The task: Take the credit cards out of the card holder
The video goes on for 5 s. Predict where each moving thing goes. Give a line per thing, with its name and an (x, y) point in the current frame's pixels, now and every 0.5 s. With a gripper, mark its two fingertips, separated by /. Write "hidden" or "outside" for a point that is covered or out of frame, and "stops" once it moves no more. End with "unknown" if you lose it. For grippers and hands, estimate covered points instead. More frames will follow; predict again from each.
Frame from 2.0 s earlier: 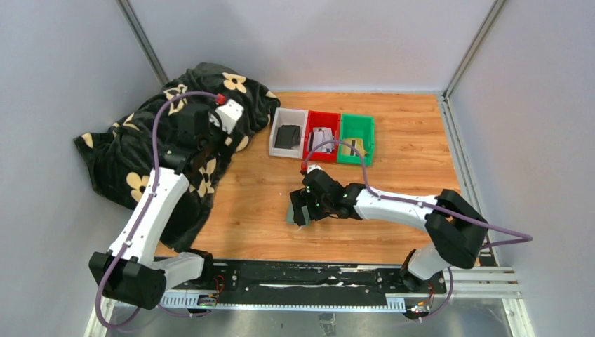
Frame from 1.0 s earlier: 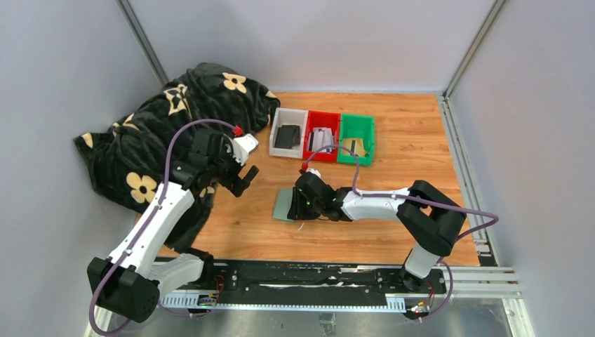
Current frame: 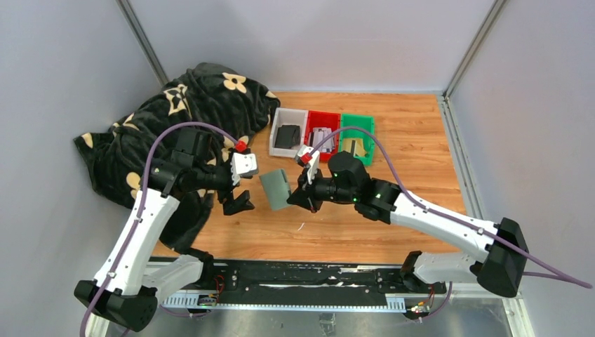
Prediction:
green card holder: (275, 189) (268, 204) (266, 211) (262, 209) (258, 211) (256, 207) (261, 190) (263, 194) (262, 193) (274, 190) (274, 194)
robot's left gripper: (251, 177)/(255, 206) (258, 185)/(259, 215) (254, 181)/(256, 212) (257, 196)/(257, 217) (253, 202)/(253, 208) (249, 194)/(248, 198) (251, 180)/(252, 181) (254, 183)/(255, 184) (253, 182)/(256, 190) (253, 177)/(259, 212) (261, 182)/(271, 206)
robot's right gripper: (288, 200)/(288, 200) (279, 212)/(279, 212) (280, 218)/(280, 218) (275, 215)/(275, 215) (274, 212)/(281, 190) (272, 203)/(285, 189) (268, 204)/(276, 198) (277, 198)/(281, 189) (268, 194)/(268, 193) (285, 192)/(287, 189) (283, 200)/(284, 196)

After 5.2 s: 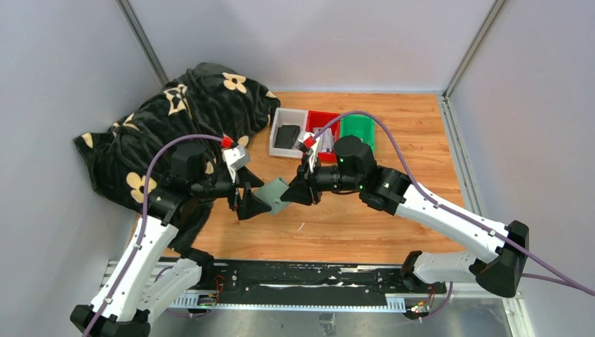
green card holder: (273, 195) (273, 175) (270, 167) (266, 161) (265, 159) (265, 154) (270, 149) (273, 159) (275, 168) stops
robot's left gripper: (263, 184)/(271, 207) (266, 186)/(268, 189) (261, 169)/(264, 170) (265, 173)/(267, 174) (264, 173)/(267, 174) (263, 169)/(265, 170) (262, 164)/(265, 166) (265, 174)/(267, 177) (268, 182)/(268, 185) stops
robot's right gripper: (281, 197)/(283, 193) (280, 179)/(294, 164) (272, 175)/(288, 161) (265, 165)/(275, 155) (270, 161)/(273, 158) (273, 157)/(275, 156) (294, 159)/(309, 155) (287, 169)/(298, 159) (283, 181)/(288, 174) (285, 184)/(288, 175) (285, 188)/(287, 177)

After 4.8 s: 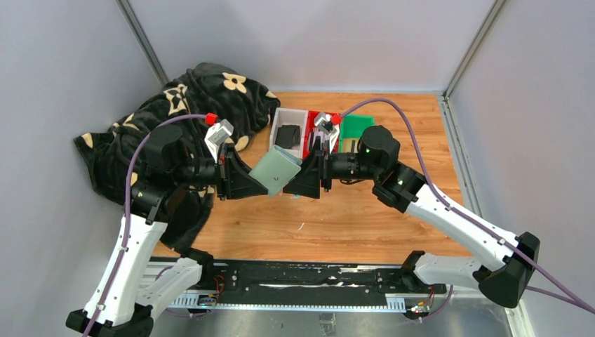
green card holder: (275, 170) (275, 172) (269, 177) (255, 179) (244, 187) (256, 189) (254, 194) (255, 198) (253, 200) (252, 195) (254, 193)
robot's left gripper: (267, 186)/(267, 189) (267, 188)/(267, 191) (265, 181)/(265, 202) (241, 160)/(256, 192) (241, 171)/(256, 202) (241, 182)/(250, 212) (242, 179)/(250, 204) (242, 186)/(249, 215) (241, 189)/(247, 215) (239, 192)/(243, 208) (236, 188)/(238, 193)
robot's right gripper: (283, 189)/(286, 178) (284, 180)/(286, 172) (272, 183)/(272, 182) (266, 181)/(266, 181) (266, 181)/(266, 181) (281, 181)/(281, 181) (279, 188)/(279, 188) (280, 189)/(280, 189) (280, 190)/(280, 190) (279, 191)/(279, 191) (263, 211)/(274, 191)

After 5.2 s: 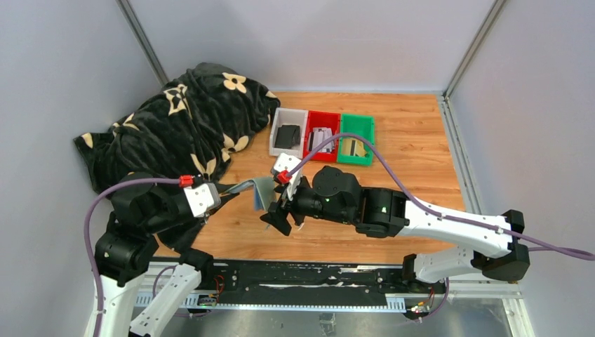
green card holder: (255, 193) (250, 185) (251, 184) (253, 194) (258, 198) (265, 194) (273, 191) (274, 190) (275, 188) (270, 177) (270, 173)
gold credit card: hidden hidden (252, 187) (250, 198) (251, 202) (254, 197) (261, 191) (262, 189) (264, 185) (261, 174) (262, 171)
robot's left gripper: (238, 187)/(240, 191) (240, 186)/(242, 189) (240, 184)/(242, 188) (240, 178)/(252, 211) (247, 180)/(258, 204) (248, 183)/(254, 196) (255, 185)/(259, 195) (260, 187)/(261, 191) (263, 186)/(264, 189) (255, 174)/(258, 176) (259, 169)/(262, 171)
robot's right gripper: (261, 215)/(273, 190) (247, 207)/(262, 176) (264, 177)/(266, 174) (272, 190)/(273, 188) (266, 183)/(267, 181) (276, 183)/(277, 182) (284, 186)/(285, 185) (287, 187)/(287, 186) (290, 191)/(292, 187) (300, 162)/(306, 157) (277, 182)/(280, 179)

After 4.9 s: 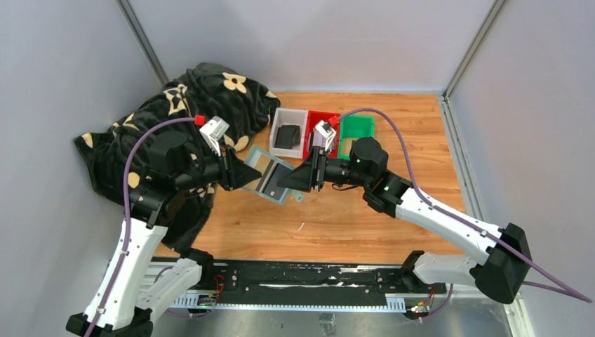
gold credit card: (261, 172) (267, 166) (269, 165) (270, 166) (270, 168) (270, 174) (271, 177) (272, 177) (279, 180) (299, 174) (349, 146)
robot's right gripper: (278, 182)/(282, 179) (273, 179)/(275, 177) (272, 177)/(272, 177) (274, 178)/(274, 178) (276, 171)/(276, 171) (277, 175)/(277, 175) (283, 179)/(283, 179) (276, 180)/(276, 180) (285, 185)/(285, 185) (304, 177)/(304, 177) (350, 151)/(350, 151)

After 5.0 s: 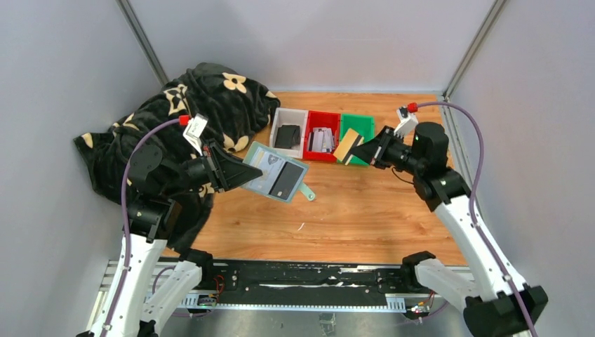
green card holder: (273, 172) (271, 173) (271, 171) (272, 170) (272, 168) (272, 169) (272, 170) (272, 172) (271, 179) (270, 191) (269, 201)
gold credit card: (349, 146) (356, 141) (354, 143) (354, 146) (354, 144) (355, 132) (355, 142) (353, 160) (355, 165) stops
white bin: (288, 132) (288, 132) (288, 132) (288, 132) (288, 133) (289, 135) (288, 151) (285, 166) stops
red bin: (323, 136) (323, 136) (323, 136) (323, 136) (323, 135) (323, 131) (322, 147) (320, 165) stops
green bin: (356, 140) (356, 140) (356, 140) (356, 140) (356, 137) (355, 126) (356, 141) (356, 162) (357, 168) stops
robot's left gripper: (261, 168)/(261, 169) (259, 170)/(260, 171) (260, 167)/(260, 169) (260, 166)/(261, 168) (259, 164)/(260, 166) (257, 166)/(258, 168) (257, 167)/(258, 169) (257, 169)/(257, 171) (257, 173)/(257, 175) (259, 192)/(259, 195) (258, 199)/(259, 202)
robot's right gripper: (351, 150)/(351, 150) (360, 138)/(360, 138) (350, 143)/(350, 143) (350, 132)/(368, 135) (299, 130)/(317, 127) (303, 138)/(310, 137) (306, 150)/(311, 149) (300, 171)/(305, 171) (290, 165)/(312, 165) (295, 151)/(310, 137) (273, 200)/(270, 177)

